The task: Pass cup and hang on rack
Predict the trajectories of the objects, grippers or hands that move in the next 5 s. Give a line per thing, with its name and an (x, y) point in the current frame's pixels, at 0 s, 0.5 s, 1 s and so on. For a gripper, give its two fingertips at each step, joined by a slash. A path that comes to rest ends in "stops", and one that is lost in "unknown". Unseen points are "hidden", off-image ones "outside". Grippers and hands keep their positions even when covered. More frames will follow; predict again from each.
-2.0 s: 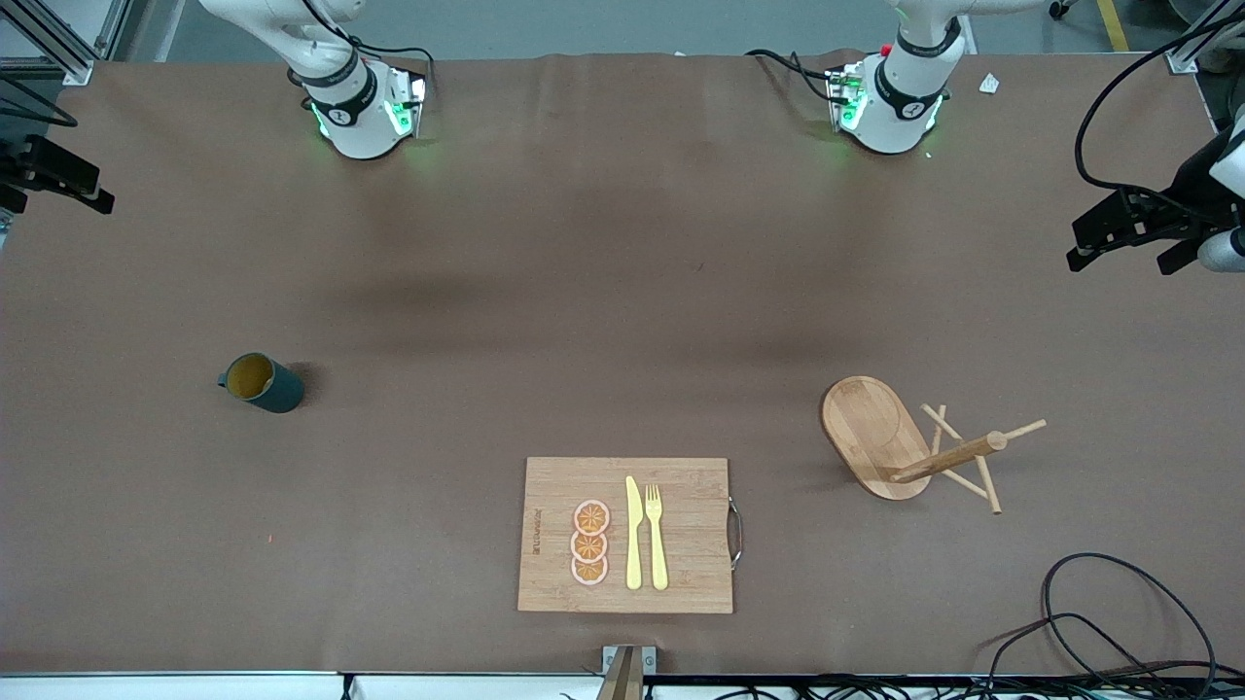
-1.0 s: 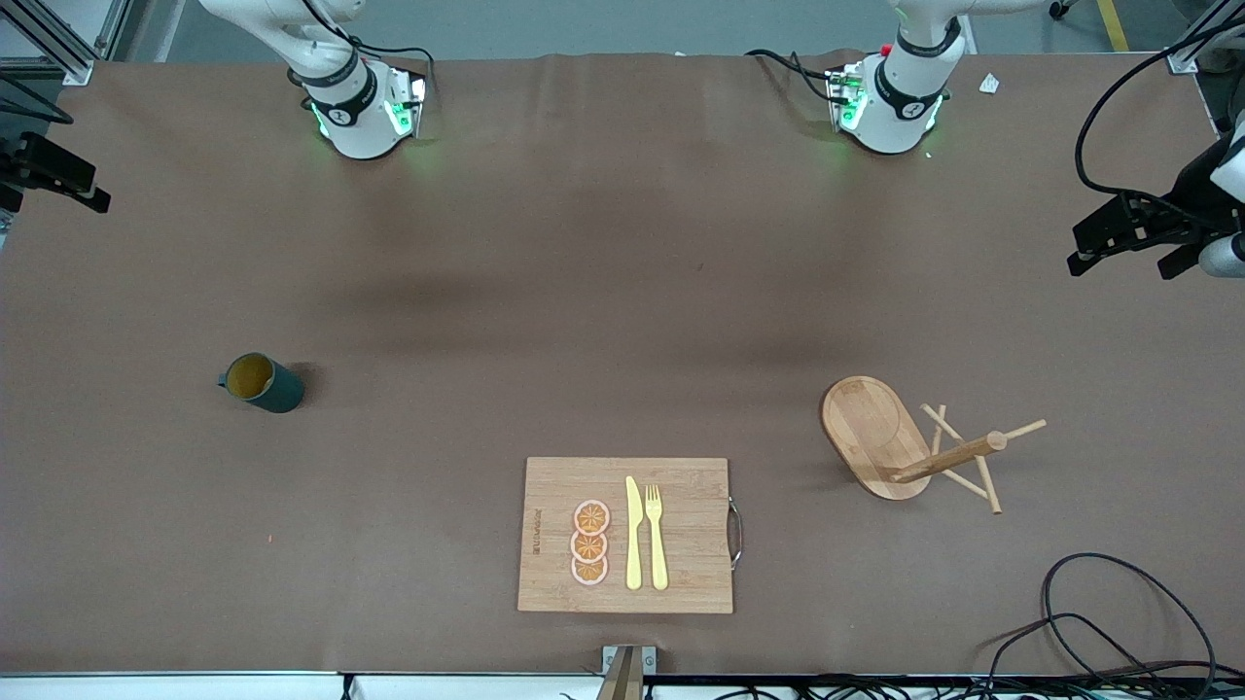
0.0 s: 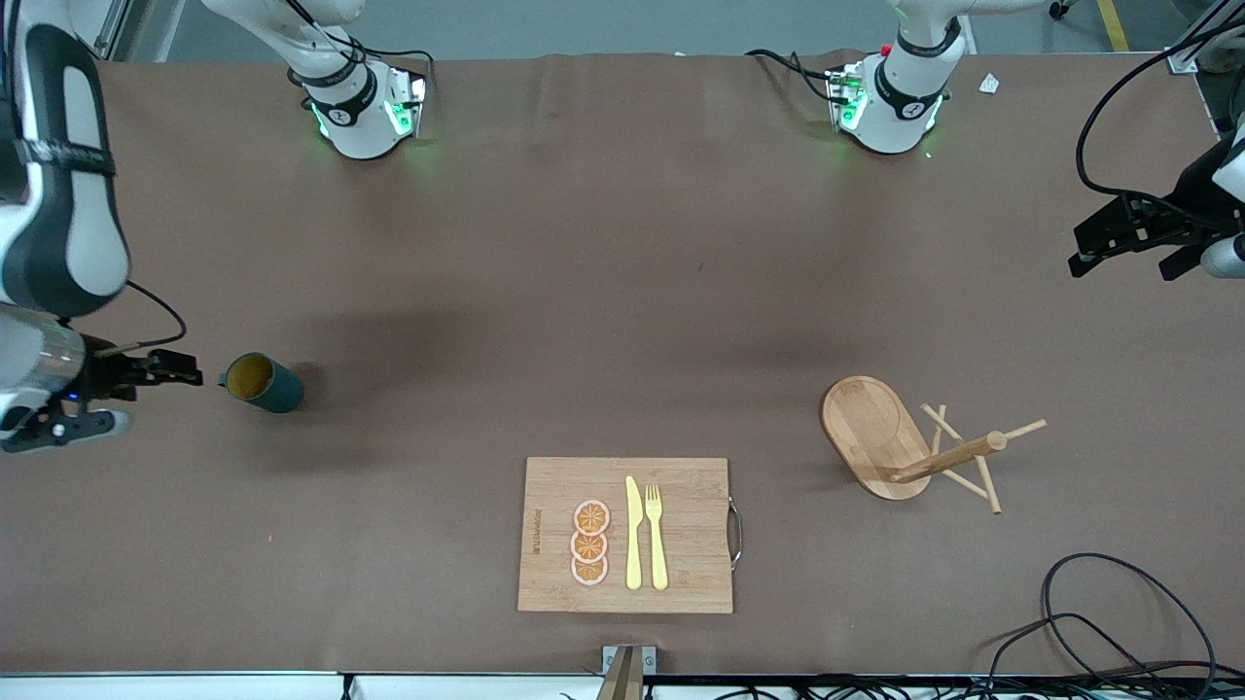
dark teal mug: (263, 383) (263, 383) (263, 383) (274, 386) (315, 376) (431, 361) (512, 357) (592, 352) (641, 352) stops
robot's right gripper: (132, 391)/(194, 378) (190, 406)/(241, 379) (210, 408)/(245, 384) (236, 397)/(238, 396) (279, 387)/(280, 385) (405, 366)/(407, 365) (506, 351)/(508, 351) (583, 352)/(585, 351) (620, 350)/(622, 350) (613, 354)/(642, 350) (568, 361)/(625, 358)

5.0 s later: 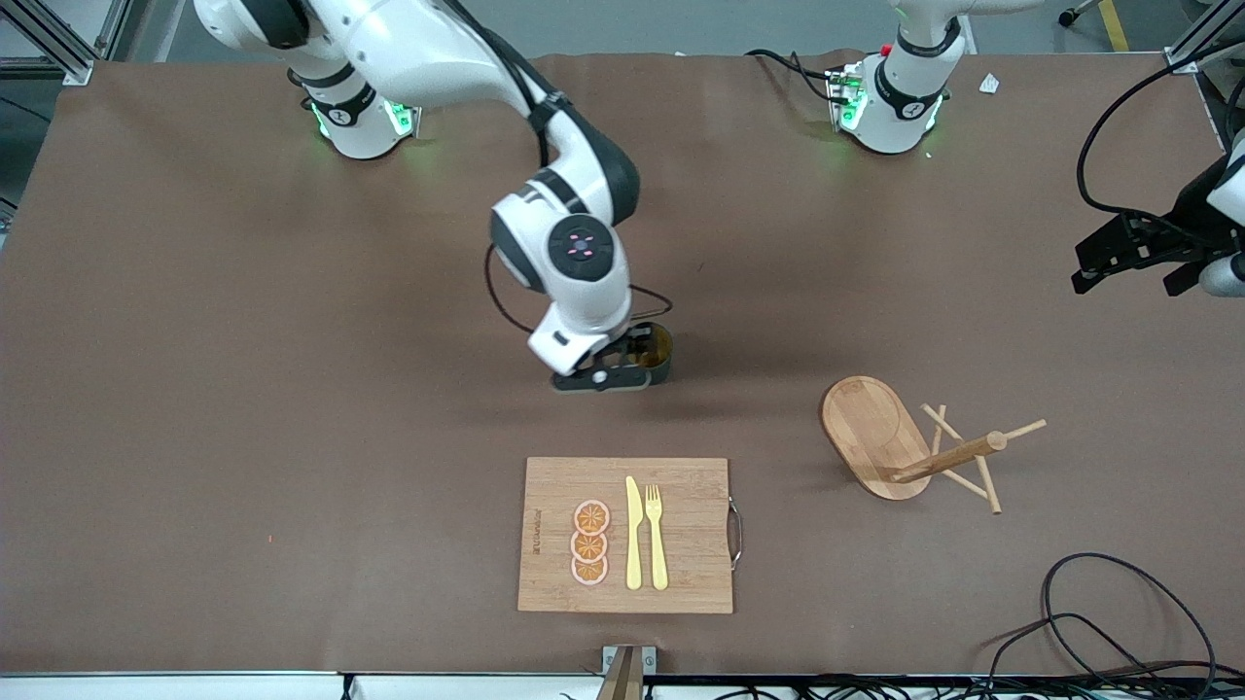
robot's left gripper: (1079, 287)/(1165, 289) (1048, 286)/(1128, 285) (966, 282)/(1042, 270) (871, 287)/(940, 258) (776, 295)/(836, 254) (677, 302)/(730, 262) (620, 325)/(666, 289) (609, 333)/(651, 299) (605, 345)/(644, 314) (606, 354)/(644, 324) (606, 358)/(644, 329)
robot's right gripper: (578, 359)/(634, 355) (409, 387)/(472, 393) (237, 381)/(303, 382) (117, 318)/(187, 323) (61, 299)/(136, 309) (58, 299)/(134, 307) (73, 292)/(149, 298) (52, 258)/(132, 265) (35, 234)/(115, 240) (18, 220)/(98, 229) (8, 204)/(90, 212)

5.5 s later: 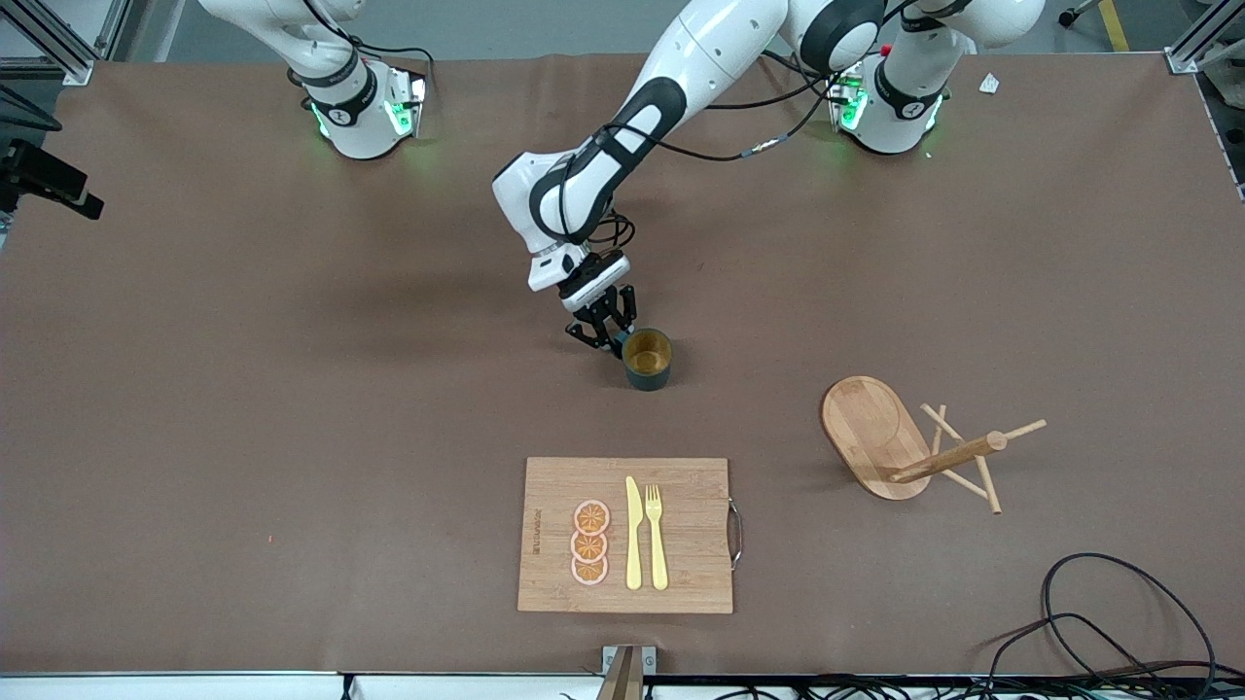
dark teal mug: (646, 358) (644, 359) (643, 359) (650, 359) (664, 358) (714, 365) (789, 362) (849, 360) (897, 363) (913, 383) (926, 393)
robot's left gripper: (619, 356)/(634, 345) (620, 361)/(628, 354) (611, 362)/(619, 353) (601, 351)/(608, 340) (618, 340)/(624, 327) (687, 351)/(693, 338) (784, 344)/(788, 331) (869, 333)/(871, 322) (904, 339)/(905, 329) (925, 360)/(924, 350) (943, 370)/(942, 360)

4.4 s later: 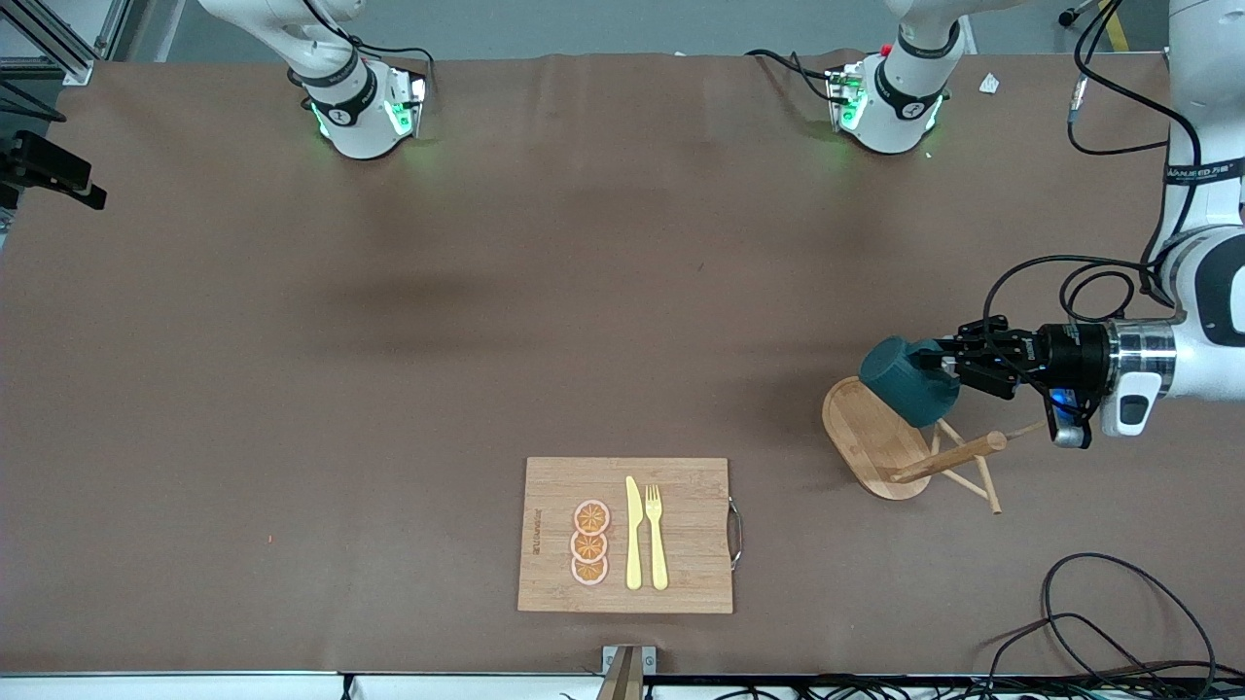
dark teal mug: (910, 381) (926, 391) (928, 401) (924, 420) stops
robot's left gripper: (920, 358)/(920, 348) (939, 367)/(938, 358) (943, 376)/(942, 367) (954, 385)/(952, 371) (1005, 411)/(993, 365) (999, 376)/(1022, 340) (1056, 352)/(1116, 337) (1088, 335)/(1164, 332) (1048, 313)/(1131, 315) (1034, 288)/(1118, 288) (1031, 268)/(1114, 266)

